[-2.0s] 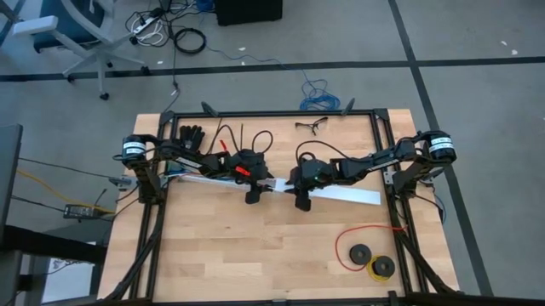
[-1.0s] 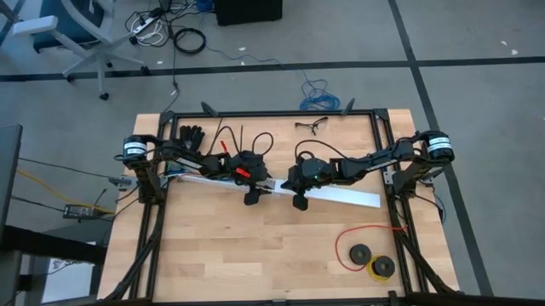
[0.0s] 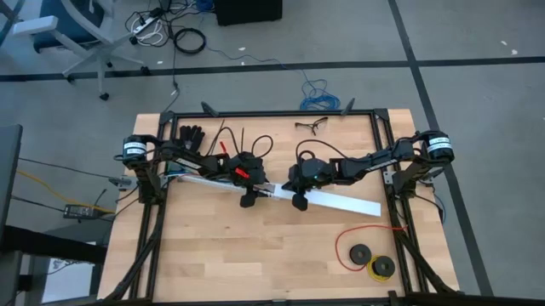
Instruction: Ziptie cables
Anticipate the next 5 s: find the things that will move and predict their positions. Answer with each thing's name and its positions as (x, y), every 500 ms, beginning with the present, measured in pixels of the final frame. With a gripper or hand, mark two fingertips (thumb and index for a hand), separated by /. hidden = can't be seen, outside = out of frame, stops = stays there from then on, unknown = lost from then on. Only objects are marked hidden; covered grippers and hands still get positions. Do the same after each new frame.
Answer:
robot's left gripper: (270, 184)/(268, 196) (270, 184)/(268, 196) (270, 184)/(268, 195) (270, 183)/(268, 195) (271, 182)/(268, 196) (272, 176)/(269, 192) (259, 171)/(257, 187) (261, 179)/(258, 195) (263, 175)/(261, 191) (261, 178)/(258, 194) (262, 182)/(260, 193)

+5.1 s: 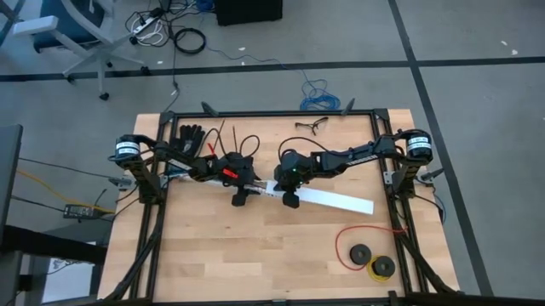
white duct cover: (319, 197) (313, 191) (311, 192) (311, 191) (311, 190) (310, 192) (309, 193) (310, 190) (306, 187) stops
black zip tie: (237, 154) (236, 155) (236, 155) (236, 153) (226, 149) (213, 146) stops
silver calipers: hidden hidden (521, 216) hidden hidden hidden hidden hidden hidden (445, 218) (450, 198)
dark-sleeved person's left hand in image: outside outside outside outside (438, 207)/(438, 215) (437, 207)/(437, 215) (438, 208)/(437, 216) (438, 207)/(437, 216) (438, 208)/(438, 216) (441, 209)/(442, 217) (454, 193)/(456, 200)
robot's left gripper: (262, 182)/(260, 193) (262, 181)/(261, 192) (262, 181)/(261, 192) (262, 177)/(261, 192) (264, 174)/(262, 190) (254, 176)/(252, 192) (251, 177)/(250, 192) (252, 178)/(251, 190) (253, 177)/(252, 189) (254, 175)/(253, 188) (255, 170)/(255, 186)
robot's right gripper: (274, 190)/(274, 190) (263, 188)/(263, 188) (263, 181)/(263, 181) (263, 182)/(263, 182) (263, 182)/(263, 182) (263, 182)/(263, 182) (263, 182)/(263, 182) (263, 183)/(263, 183) (261, 184)/(261, 184) (255, 182)/(255, 182) (255, 182)/(255, 182)

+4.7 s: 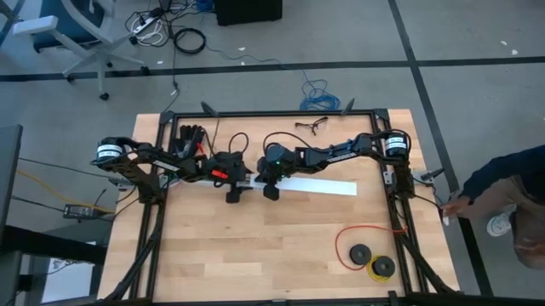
black zip tie: (212, 146) (212, 146) (212, 146) (212, 146) (214, 146) (217, 146) (223, 146) stops
silver calipers: (445, 218) (453, 184) (443, 137) (444, 153) (446, 212) (445, 213) (467, 225) (485, 234) (495, 237) (501, 234) (503, 233)
dark-sleeved person's left hand in image: (443, 209)/(445, 218) (461, 182)/(464, 189) (451, 140)/(447, 135) (449, 155)/(447, 153) (446, 204)/(449, 212) (444, 204)/(449, 210) (472, 213)/(478, 217) (487, 218)/(494, 220) (490, 221)/(497, 223) stops
dark-sleeved person's right hand in image: (523, 240)/(515, 247) (526, 239)/(517, 248) (524, 239)/(514, 247) (526, 237)/(517, 245) (530, 234)/(522, 242) (532, 237)/(524, 244) (521, 237)/(511, 245) (508, 236)/(498, 242) (509, 241)/(499, 247) (512, 242)/(505, 248) (512, 241)/(506, 246)
robot's left gripper: (254, 174)/(253, 188) (252, 166)/(252, 183) (244, 172)/(242, 189) (242, 173)/(241, 188) (245, 175)/(244, 186) (248, 174)/(247, 185) (255, 174)/(254, 185) (255, 173)/(255, 184) (255, 171)/(255, 186) (247, 167)/(246, 184) (244, 172)/(243, 188)

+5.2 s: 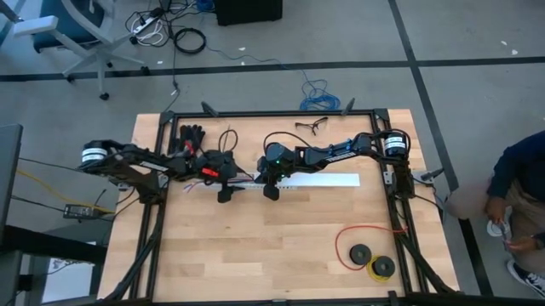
silver calipers: (503, 232) (502, 232) (501, 232) (501, 231) (500, 229) (499, 228) (498, 226) (495, 221) (487, 199) (483, 181) (480, 179)
dark-sleeved person's left hand in image: (493, 221)/(500, 222) (492, 221)/(499, 222) (492, 220)/(499, 222) (492, 220)/(499, 222) (492, 220)/(499, 222) (492, 219)/(498, 221) (492, 216)/(498, 218) (497, 208)/(503, 212) (497, 188)/(504, 193) (496, 174)/(502, 179) (492, 172)/(500, 177)
dark-sleeved person's right hand in image: (511, 240)/(505, 245) (510, 239)/(503, 244) (509, 239)/(502, 243) (508, 238)/(501, 243) (507, 238)/(500, 242) (505, 238)/(498, 242) (503, 235)/(495, 238) (497, 227)/(487, 231) (490, 217)/(481, 219) (484, 208)/(474, 210) (479, 208)/(469, 211)
bare-armed person's left hand in image: outside outside outside (504, 244)/(497, 252) (478, 237)/(471, 242) (442, 227)/(436, 228) (439, 221)/(432, 222) stops
bare-armed person's right hand in image: outside outside outside outside outside (540, 264)/(537, 257) (531, 264)/(527, 257) (524, 262)/(513, 255) (515, 261)/(502, 254) (506, 255)/(493, 249) (501, 253)/(489, 247)
robot's right gripper: (255, 183)/(255, 183) (255, 183)/(255, 183) (253, 181)/(253, 181) (259, 176)/(259, 176) (259, 179)/(259, 179) (253, 178)/(253, 178) (253, 178)/(253, 178) (253, 178)/(253, 178) (253, 178)/(253, 178) (244, 176)/(244, 176) (264, 174)/(264, 174)

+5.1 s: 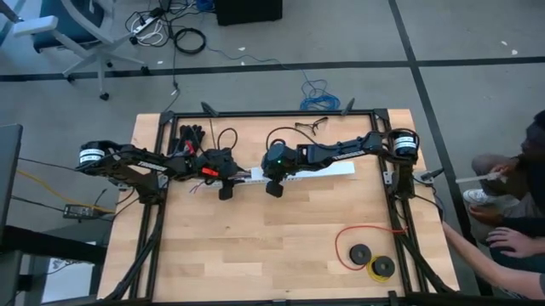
black zip tie: (214, 146) (217, 144) (220, 144) (222, 144) (223, 144) (222, 144) (222, 144) (223, 144) stops
silver calipers: (479, 178) (473, 178) hidden hidden hidden hidden hidden hidden (433, 135) (466, 144) (491, 131)
dark-sleeved person's left hand in image: (491, 172)/(499, 177) (487, 172)/(496, 177) (490, 158)/(498, 163) (493, 145)/(501, 149) outside outside outside outside (445, 128)/(448, 133) (481, 135)/(486, 141) (502, 128)/(508, 134)
dark-sleeved person's right hand in image: (479, 208)/(468, 212) (477, 208)/(467, 212) outside outside outside outside outside outside (428, 179)/(422, 181) (428, 177)/(421, 179) (443, 173)/(435, 177)
bare-armed person's left hand in image: (439, 221)/(432, 222) (439, 223)/(432, 224) (439, 222)/(432, 222) (439, 221)/(432, 221) (440, 225)/(433, 226) (443, 234)/(436, 235) (444, 236)/(437, 237) (446, 243)/(439, 244) (453, 241)/(446, 245) (447, 259)/(440, 260) (441, 229)/(434, 231)
bare-armed person's right hand in image: (501, 252)/(489, 247) (483, 236)/(471, 227) (463, 222)/(453, 213) (442, 208)/(435, 199) (434, 204)/(427, 196) (434, 208)/(427, 201) (436, 213)/(429, 207) (443, 215)/(436, 203) (460, 213)/(451, 218) (461, 224)/(454, 215) (458, 227)/(452, 216)
robot's left gripper: (245, 171)/(245, 181) (248, 172)/(249, 181) (248, 169)/(249, 182) (245, 163)/(246, 177) (235, 164)/(237, 178) (236, 164)/(237, 178) (235, 165)/(237, 177) (236, 166)/(237, 176) (238, 166)/(239, 177) (239, 166)/(240, 176) (243, 167)/(244, 177)
robot's right gripper: (263, 175)/(263, 175) (252, 177)/(252, 177) (252, 176)/(252, 176) (252, 176)/(252, 176) (253, 176)/(253, 176) (253, 177)/(253, 177) (253, 177)/(253, 177) (266, 169)/(266, 169) (250, 172)/(250, 172) (261, 166)/(261, 166) (247, 172)/(247, 172)

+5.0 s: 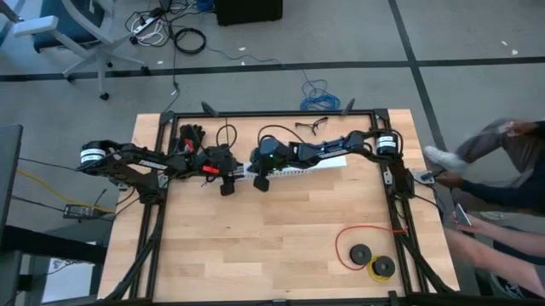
white duct cover: (295, 165) (295, 164) (290, 159) (285, 158) (282, 157) stops
white slotted wire duct: (259, 171) (259, 171) (255, 167) (253, 167) stops
multicolored cable bundle: (249, 171) (249, 171) (244, 167) (242, 168) (239, 168) stops
black zip tie: (227, 144) (227, 144) (223, 144) (215, 147) stops
silver calipers: (491, 131) (445, 162) (453, 161) (451, 175) (450, 180) (450, 180) (449, 172) (449, 164) (452, 168) stops
smartphone: (462, 215) (464, 212) (468, 211) (478, 204) (486, 201) (489, 202) (490, 203) (488, 204) (484, 205) stops
dark-sleeved person's left hand in image: (502, 128)/(508, 134) (460, 155)/(463, 162) (465, 154)/(469, 162) (460, 161)/(463, 168) (456, 163)/(459, 170) (454, 162)/(459, 169) (453, 158)/(457, 165) (451, 152)/(454, 159) (451, 156)/(456, 163) stops
dark-sleeved person's right hand in image: (443, 173)/(435, 177) (456, 165)/(447, 168) (466, 162)/(458, 167) (463, 173)/(455, 177) (460, 177)/(452, 181) (459, 177)/(450, 182) (458, 182)/(451, 187) (458, 187)/(452, 194) (459, 180)/(452, 187) (461, 173)/(454, 178) (462, 172)/(456, 177)
bare-armed person's left hand in image: (441, 229)/(434, 231) (439, 228)/(432, 229) (439, 229)/(432, 231) (457, 228)/(443, 221) (463, 216)/(449, 212) (455, 215)/(445, 216) (442, 227)/(434, 228) stops
bare-armed person's right hand in image: (458, 227)/(452, 216) (461, 224)/(455, 213) (462, 224)/(456, 212) (465, 216)/(462, 203) (470, 213)/(468, 199) (474, 213)/(472, 200) (476, 214)/(473, 200) (475, 214)/(471, 201) (472, 214)/(468, 201) stops
robot's left gripper: (243, 167)/(244, 177) (243, 166)/(245, 178) (238, 164)/(241, 178) (234, 166)/(236, 181) (230, 168)/(232, 182) (230, 164)/(233, 178) (221, 160)/(225, 175) (222, 161)/(226, 175) (223, 159)/(228, 173) stops

